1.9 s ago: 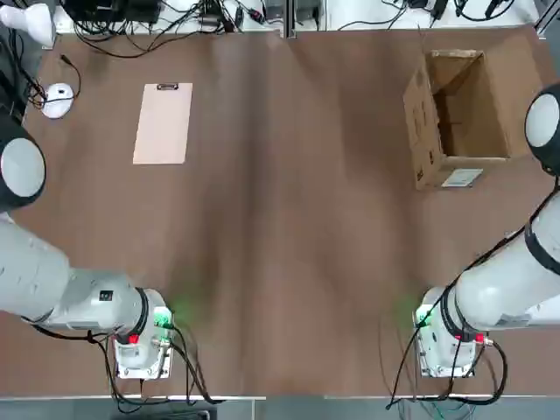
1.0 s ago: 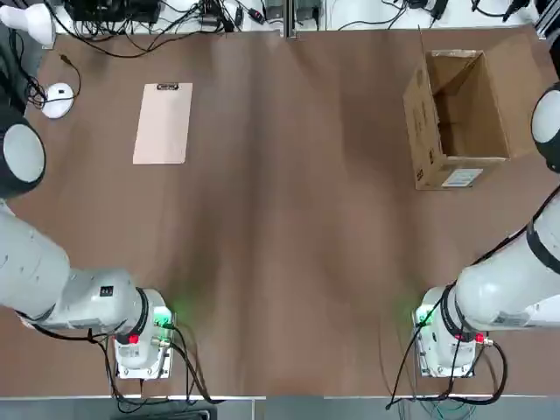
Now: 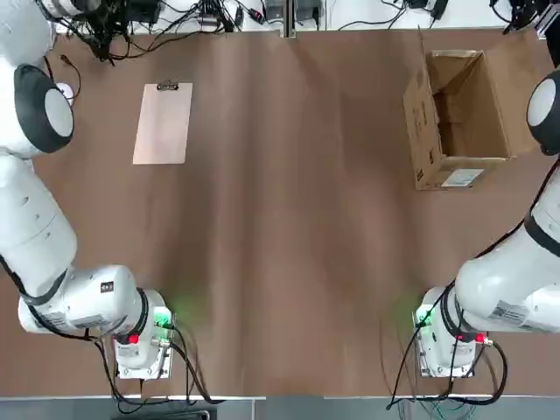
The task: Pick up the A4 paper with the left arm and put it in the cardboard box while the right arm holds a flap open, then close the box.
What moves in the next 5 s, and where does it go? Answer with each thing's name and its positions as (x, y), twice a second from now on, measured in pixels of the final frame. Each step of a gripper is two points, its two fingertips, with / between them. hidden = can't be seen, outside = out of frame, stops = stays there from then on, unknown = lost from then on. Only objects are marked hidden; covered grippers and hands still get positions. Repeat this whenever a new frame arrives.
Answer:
pale pink A4 clipboard: (164, 123) (164, 123) (164, 123) (164, 123) (164, 123) (164, 123) (163, 123) (159, 123) (148, 114) (135, 91) (121, 69)
brown cardboard box: (461, 119) (461, 119) (461, 119) (461, 118) (462, 118) (462, 117) (456, 118) (434, 115) (402, 108) (371, 108) (340, 107)
left gripper: (113, 65)/(120, 45) (137, 66)/(141, 45) (146, 80)/(153, 57) (152, 86)/(160, 67) (157, 92)/(167, 77) (161, 97)/(172, 84) (163, 96)/(174, 86) (165, 92)/(174, 86) (162, 84)/(170, 80) (153, 66)/(161, 61) (144, 47)/(152, 42)
right gripper: (504, 34)/(514, 29) (491, 45)/(502, 40) (483, 56)/(493, 52) (479, 57)/(487, 54) (475, 57)/(481, 56) (472, 56)/(477, 56) (463, 55)/(467, 55) (441, 51)/(446, 51) (416, 44)/(420, 44) (390, 46)/(394, 46) (365, 47)/(368, 48)

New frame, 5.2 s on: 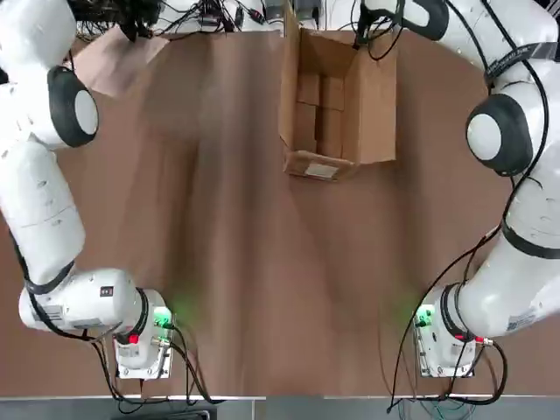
pale pink A4 clipboard: (115, 60) (109, 39) (138, 26) (174, 20) (203, 20) (223, 24) (247, 35) (269, 47) (283, 50) (297, 45) (300, 47)
brown cardboard box: (327, 107) (318, 114) (314, 121) stops
left gripper: (141, 39)/(149, 34) (141, 14)/(148, 9) (153, 5)/(161, 1) outside outside outside outside outside outside outside outside
right gripper: (354, 48)/(358, 49) (344, 58)/(347, 59) (339, 65)/(342, 65) (338, 67)/(342, 67) (339, 70)/(343, 70) (339, 54)/(345, 53) outside outside outside outside outside

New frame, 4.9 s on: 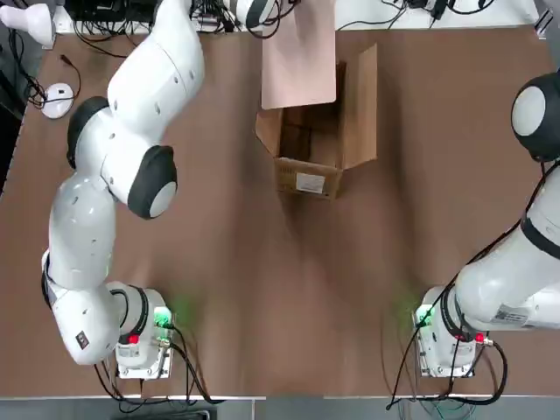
pale pink A4 clipboard: (299, 45) (304, 52) (306, 58) (309, 65) (312, 73) (315, 83) (317, 93) (318, 100) (315, 100) (313, 107) (313, 114)
left gripper: outside outside (311, 6)/(318, 1) (314, 14)/(322, 9) (317, 23)/(325, 18) (321, 35)/(329, 30) (325, 46)/(333, 41) (326, 53)/(334, 48) (323, 54)/(331, 49) (320, 61)/(328, 56) (318, 69)/(326, 64)

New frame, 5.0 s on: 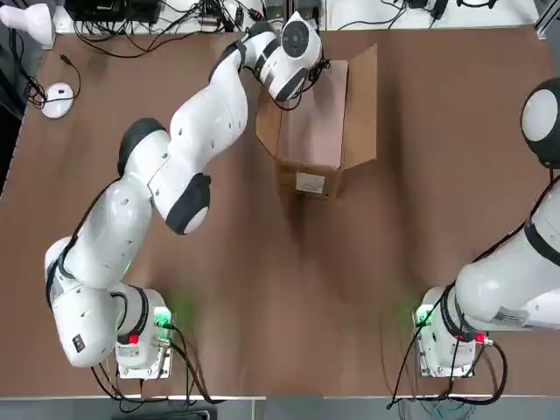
left gripper: (318, 69)/(326, 64) (318, 73)/(325, 68) (317, 77)/(324, 71) (315, 81)/(323, 76) (313, 86)/(322, 81) (298, 77)/(308, 71) (282, 68)/(294, 61) (266, 60)/(280, 51) (256, 52)/(265, 46) (246, 44)/(251, 42) (256, 50)/(260, 48)
right gripper: (458, 5)/(491, 8) (461, 7)/(493, 10) (463, 8)/(496, 12) (464, 10)/(498, 13) (464, 10)/(497, 13) (460, 21)/(493, 24) (456, 32)/(489, 35) (452, 43)/(485, 45) (438, 74)/(460, 76) (424, 105)/(435, 106) (405, 122)/(410, 123)

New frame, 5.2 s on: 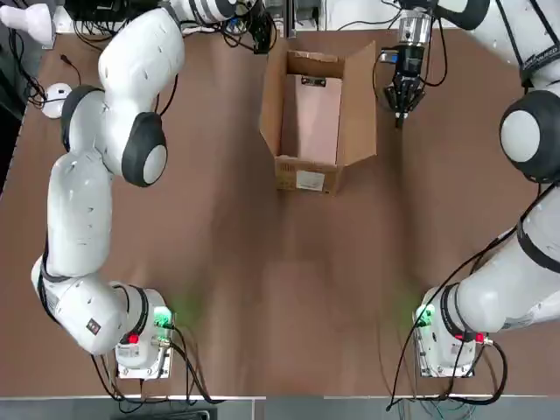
left gripper: (263, 53)/(267, 52) (285, 54)/(290, 52) (296, 62)/(300, 60) (297, 69)/(302, 67) (297, 72)/(302, 70) (297, 72)/(302, 70) (291, 60)/(296, 58) (251, 35)/(256, 34) (215, 19)/(220, 18) outside outside
right gripper: (397, 128)/(401, 128) (379, 126)/(382, 126) (376, 125)/(380, 125) (367, 117)/(370, 118) (349, 111)/(352, 111) (335, 112)/(338, 113) (328, 117)/(331, 118) (325, 121)/(329, 122) stops

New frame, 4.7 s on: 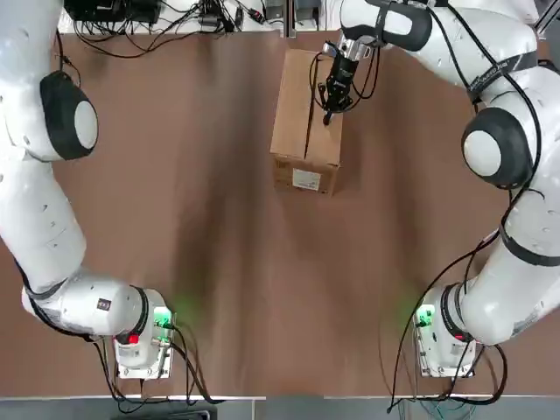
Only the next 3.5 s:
right gripper: (325, 124)/(328, 125) (324, 122)/(332, 124) (341, 91)/(352, 96) (372, 52)/(391, 59) outside outside outside outside

